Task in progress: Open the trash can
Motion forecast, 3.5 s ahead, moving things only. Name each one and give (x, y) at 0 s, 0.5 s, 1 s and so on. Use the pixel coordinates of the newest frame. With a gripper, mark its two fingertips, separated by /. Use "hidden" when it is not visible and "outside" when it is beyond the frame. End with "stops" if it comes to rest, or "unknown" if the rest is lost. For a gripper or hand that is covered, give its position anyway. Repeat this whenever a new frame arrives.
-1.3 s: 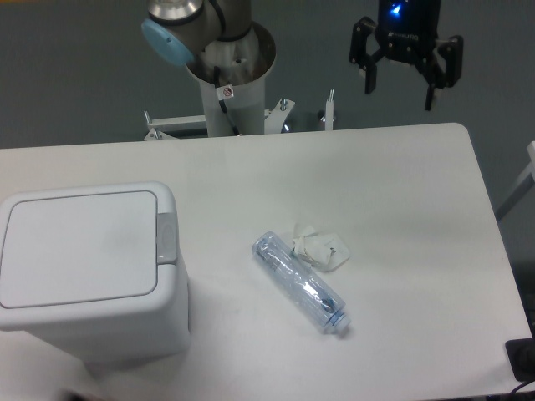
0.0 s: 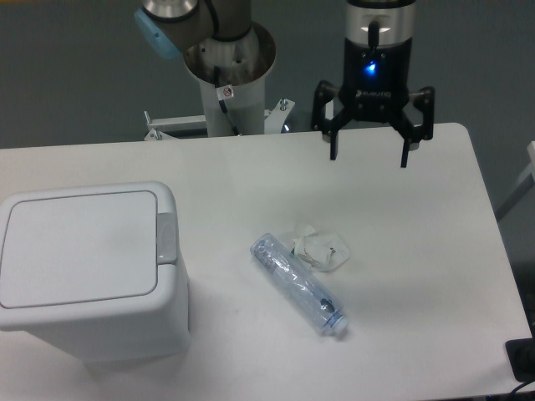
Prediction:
white trash can lid: (79, 248) (79, 248) (79, 248) (79, 248) (79, 248) (79, 248) (19, 239) (10, 234)
gripper: (405, 162)/(340, 156) (316, 192)/(248, 190) (246, 229)/(181, 228) (242, 238)/(178, 238) (236, 241)/(173, 241) (234, 245)/(172, 244) stops

